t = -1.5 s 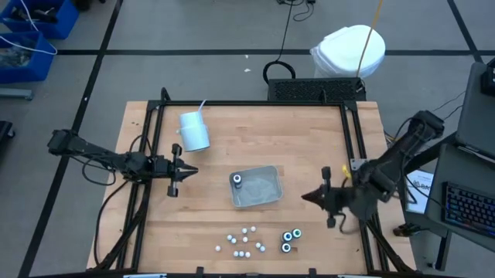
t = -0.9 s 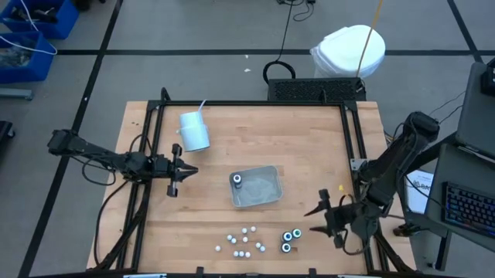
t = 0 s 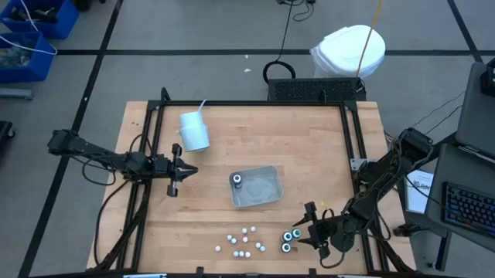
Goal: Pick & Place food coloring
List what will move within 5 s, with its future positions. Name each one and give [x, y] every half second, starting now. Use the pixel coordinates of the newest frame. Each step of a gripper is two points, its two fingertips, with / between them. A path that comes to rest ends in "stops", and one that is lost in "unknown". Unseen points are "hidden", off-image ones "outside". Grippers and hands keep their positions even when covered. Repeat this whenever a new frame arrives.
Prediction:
green food coloring bottle: [295, 234] [297, 227] [298, 221] [294, 213] [269, 198] [252, 190] [241, 187] [241, 190] stops
robot's right gripper: [297, 241]/[293, 227] [296, 240]/[293, 230] [295, 237]/[293, 231] [300, 206]/[299, 200] [273, 192]/[272, 185] [242, 191]/[242, 184] [238, 187]/[238, 180] [238, 189]/[239, 184] [238, 191]/[238, 185] [235, 193]/[236, 184] [240, 189]/[241, 177]

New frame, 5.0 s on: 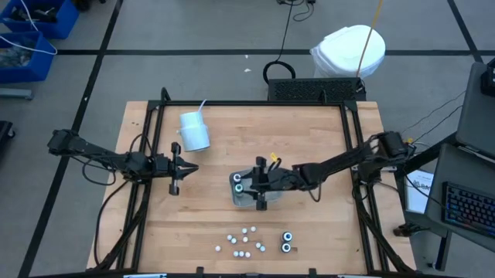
robot's left gripper: [200, 167]/[200, 169] [206, 182]/[206, 182] [221, 199]/[221, 199] [231, 202]/[231, 202] [234, 194]/[234, 194] [234, 187]/[234, 188] [234, 185]/[234, 186] [231, 182]/[231, 183] [224, 173]/[224, 173] [223, 177]/[223, 178] [223, 176]/[223, 178]
robot's right gripper: [240, 189]/[241, 177] [264, 164]/[265, 161] [274, 153]/[274, 153] [275, 151]/[275, 151] [273, 160]/[273, 160] [272, 165]/[272, 165] [271, 169]/[271, 169] [276, 155]/[276, 155] [283, 176]/[283, 176] [292, 210]/[292, 209] [296, 223]/[292, 214]

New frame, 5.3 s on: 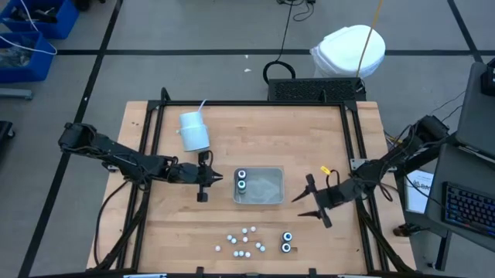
blue food coloring bottle: [286, 237] [286, 237] [286, 237] [286, 237] [286, 237] [286, 237] [286, 237] [286, 236] [285, 235] [285, 233] [285, 225]
robot's right gripper: [297, 216]/[292, 203] [298, 220]/[292, 207] [297, 226]/[291, 213] [294, 235]/[285, 218] [294, 243]/[283, 225] [294, 243]/[285, 225] [289, 246]/[280, 228] [288, 244]/[281, 230] [287, 242]/[282, 232] [284, 237]/[281, 231] [288, 234]/[284, 227]

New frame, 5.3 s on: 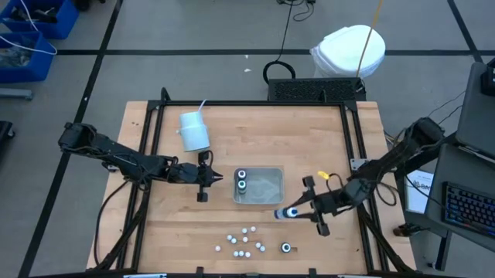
blue food coloring bottle: [285, 213] [258, 178] [255, 176] stops
robot's right gripper: [291, 216]/[288, 209] [258, 179]/[258, 172] [249, 174]/[250, 168] [251, 174]/[252, 168] [251, 174]/[253, 169] [249, 176]/[251, 170] [249, 177]/[251, 170] [247, 176]/[249, 166] [269, 179]/[270, 167] [286, 219]/[283, 206] [286, 252]/[281, 239]

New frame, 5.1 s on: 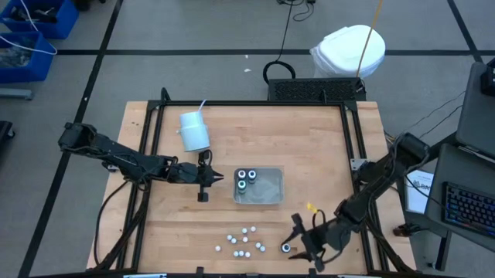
black food coloring bottle: [285, 248] [285, 248] [285, 248] [285, 248] [280, 238] [265, 214] [254, 195] [251, 189] stops
robot's right gripper: [287, 259]/[282, 246] [287, 253]/[282, 241] [287, 252]/[283, 240] [284, 256]/[280, 244] [283, 254]/[280, 248] [269, 236]/[267, 229] [251, 189]/[251, 182] [246, 189]/[246, 183] stops

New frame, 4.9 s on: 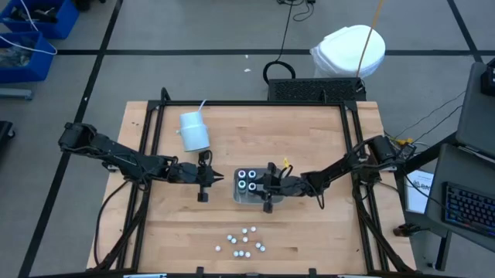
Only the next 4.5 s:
robot's left gripper: [225, 176]/[225, 178] [225, 176]/[225, 178] [225, 176]/[225, 178] [225, 176]/[225, 178] [225, 176]/[225, 178] [225, 176]/[225, 178] [227, 175]/[227, 177] [225, 195]/[224, 197] [214, 222]/[214, 225] [221, 247]/[221, 251]
robot's right gripper: [247, 189]/[248, 183] [247, 187]/[248, 182] [246, 190]/[247, 180] [247, 189]/[249, 177] [257, 193]/[258, 180] [279, 186]/[279, 185] [288, 181]/[288, 181] [290, 178]/[290, 178] [293, 174]/[293, 174] [294, 173]/[294, 173]

